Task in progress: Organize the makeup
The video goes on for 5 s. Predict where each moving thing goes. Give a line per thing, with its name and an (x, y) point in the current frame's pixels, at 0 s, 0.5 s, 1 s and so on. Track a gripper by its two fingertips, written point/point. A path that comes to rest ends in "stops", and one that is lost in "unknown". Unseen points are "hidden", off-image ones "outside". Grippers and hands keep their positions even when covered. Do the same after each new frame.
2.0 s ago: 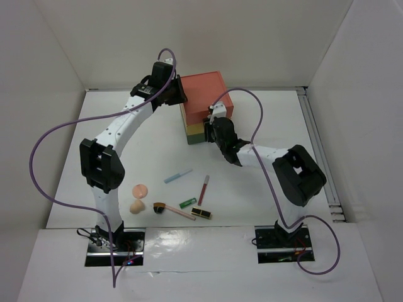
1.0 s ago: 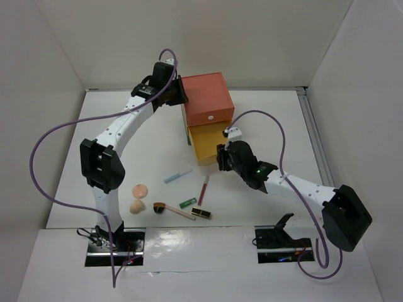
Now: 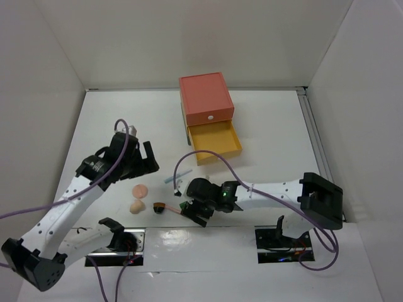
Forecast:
light blue makeup stick: (178, 176) (178, 176) (178, 176) (178, 176) (178, 176) (177, 176) (177, 178) hidden (210, 122) hidden hidden
robot's left gripper: (136, 171)/(157, 165) (131, 176)/(152, 169) (139, 174)/(159, 170) (158, 171)/(177, 172) (163, 169)/(180, 172) (168, 171)/(182, 175) (174, 178)/(178, 179) (169, 167)/(170, 167) (203, 127)/(203, 127) (209, 132)/(219, 140) (182, 133)/(202, 143)
robot's right gripper: (195, 221)/(203, 203) (202, 219)/(204, 214) (196, 191)/(200, 186) (211, 136)/(216, 133) (206, 140)/(220, 131) (229, 114)/(248, 107) (234, 116)/(253, 111) (236, 116)/(256, 112) (260, 114)/(282, 115) (259, 115)/(280, 116) (207, 158)/(225, 146)

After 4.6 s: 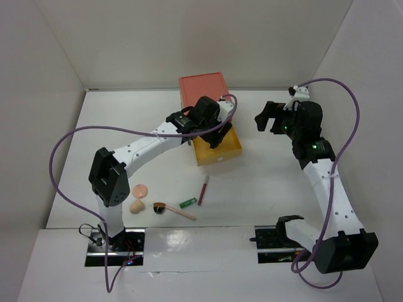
red lip gloss with silver cap: (203, 191) (203, 191) hidden hidden hidden hidden (212, 135) (220, 142) (223, 144) stops
robot's left gripper: (210, 131)/(221, 141) (166, 143)/(188, 150) (132, 186)/(154, 181) (133, 187)/(155, 181) (133, 186)/(155, 182) (138, 184)/(160, 180) (146, 183)/(168, 180) (153, 197)/(172, 190) (168, 221)/(182, 212) (176, 218)/(188, 208) (179, 220)/(187, 213)
robot's right gripper: (256, 118)/(277, 118) (201, 173)/(218, 160) (201, 197)/(216, 193) (199, 193)/(208, 192) (203, 201)/(205, 200) (200, 167)/(202, 165) (214, 133)/(215, 131) (216, 142)/(223, 127) (215, 129)/(229, 115) (218, 123)/(234, 111) (218, 124)/(235, 112)

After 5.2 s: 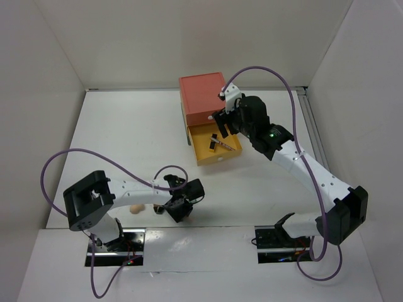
robot's left gripper: (181, 219)/(186, 214) (179, 220)/(182, 217) (174, 183)/(178, 180) (229, 146)/(232, 149) (228, 133)/(230, 135) (218, 134)/(220, 136) (213, 131)/(225, 144) (179, 112)/(199, 117) (174, 114)/(192, 109) (178, 113)/(193, 108) (183, 111)/(194, 107)
robot's right gripper: (218, 123)/(234, 112) (218, 125)/(234, 113) (227, 117)/(249, 107) (279, 102)/(303, 107) (282, 104)/(305, 110) (281, 105)/(304, 111) (278, 106)/(301, 111) (245, 119)/(264, 118) (228, 162)/(243, 157) (215, 167)/(228, 161) (215, 150)/(215, 150)

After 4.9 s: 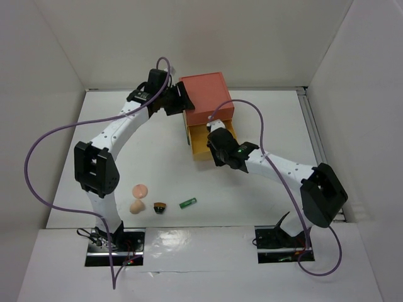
yellow drawer: (212, 137) (208, 124) (206, 117) stops
dark green drawer: (205, 125) (205, 125) (205, 125) (205, 124) (205, 124) (205, 124) (205, 124) (205, 124) (205, 124) (210, 140) (214, 150)
black and gold lipstick: (211, 139) (207, 129) hidden hidden hidden hidden hidden hidden hidden hidden hidden
robot's right gripper: (216, 158)/(219, 156) (211, 134)/(211, 134) (207, 127)/(217, 127) (211, 133)/(220, 132) (208, 128)/(217, 127) (211, 145)/(224, 143) (204, 142)/(217, 139) (202, 138)/(215, 136) (206, 137)/(210, 136) (213, 157)/(217, 156) (214, 170)/(227, 166)

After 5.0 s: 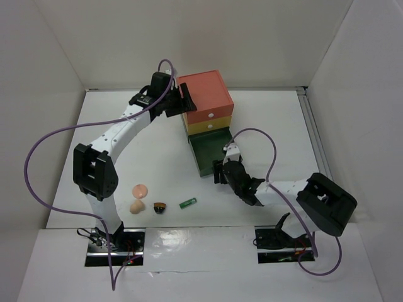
small green tube: (188, 203) (188, 203) hidden hidden (175, 166) (171, 152) hidden hidden (170, 98) (173, 89) (173, 89)
short black brush with brown bristles: (159, 208) (159, 208) (159, 208) (159, 208) (160, 208) (161, 209) hidden hidden (208, 164) stops
beige makeup sponge: (137, 206) (137, 206) (137, 206) (137, 206) (137, 206) (137, 206) (137, 206) (137, 206) (137, 206) (137, 206) (155, 191)
robot's left gripper: (182, 113)/(196, 109) (158, 117)/(179, 112) (130, 174)/(151, 167) (130, 194)/(150, 185) (152, 208)/(170, 205) (158, 208)/(168, 207) (204, 153)/(213, 153) (200, 151)/(221, 153) (132, 184)/(151, 172) (131, 216)/(148, 202) (144, 210)/(146, 209)
robot's right gripper: (214, 170)/(227, 166) (196, 183)/(210, 167) (187, 222)/(189, 200) (185, 220)/(187, 198) (191, 194)/(199, 175) (198, 174)/(211, 157) (216, 156)/(236, 145) (229, 147)/(251, 141) (178, 145)/(195, 126) (180, 146)/(197, 128) (186, 146)/(203, 129)

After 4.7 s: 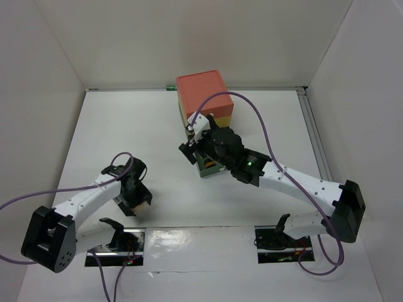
beige makeup sponge: (137, 206) (166, 181) (188, 161) hidden (217, 136) (218, 138) (218, 142) (216, 149) (213, 155) (213, 156) (210, 154)
round peach powder puff: hidden hidden (140, 191) (140, 191) (141, 190) (150, 187) (174, 171) (210, 148) (223, 149) (228, 155) (227, 154)
robot's left gripper: (135, 214)/(148, 203) (151, 200)/(151, 200) (200, 160)/(200, 160) (198, 156)/(218, 156) (135, 196)/(150, 184) (134, 198)/(141, 192) (165, 175)/(165, 175) (213, 145)/(213, 145) (208, 142)/(228, 142) (180, 106)/(202, 101) (183, 104)/(202, 99)
robot's right gripper: (182, 146)/(199, 128) (189, 146)/(206, 128) (220, 128)/(245, 122) (239, 127)/(264, 126) (235, 132)/(260, 131) (235, 133)/(259, 131) (240, 132)/(264, 131) (250, 135)/(274, 138) (250, 142)/(274, 145) (240, 166)/(252, 165) (226, 169)/(231, 168)

